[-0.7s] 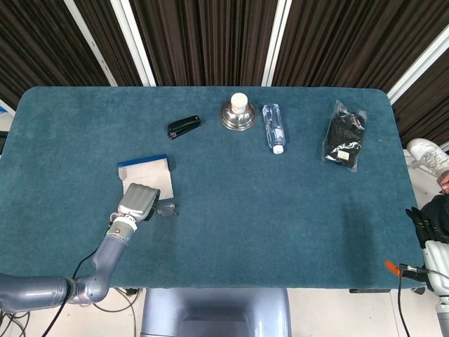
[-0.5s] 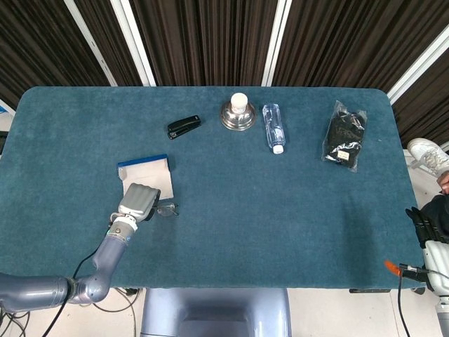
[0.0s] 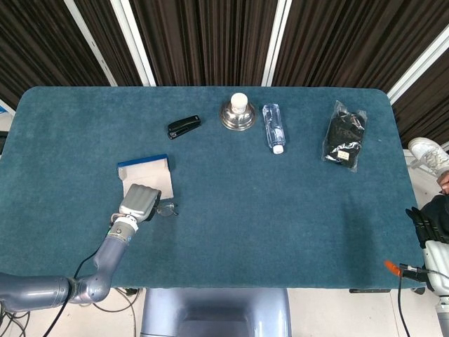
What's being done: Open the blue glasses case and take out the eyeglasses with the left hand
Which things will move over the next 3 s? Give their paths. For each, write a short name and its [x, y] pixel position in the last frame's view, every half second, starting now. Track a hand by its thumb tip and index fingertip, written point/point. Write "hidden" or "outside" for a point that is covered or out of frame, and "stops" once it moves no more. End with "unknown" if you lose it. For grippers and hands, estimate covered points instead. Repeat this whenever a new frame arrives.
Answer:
thin-framed eyeglasses: [156, 208] [156, 210] [164, 208] [183, 209] [199, 207] stops
left robot hand: [154, 209]/[156, 204] [155, 210]/[157, 205] [162, 208]/[164, 203] [182, 209]/[182, 203] [197, 208]/[199, 201] [197, 209]/[202, 189] [184, 203]/[192, 176]

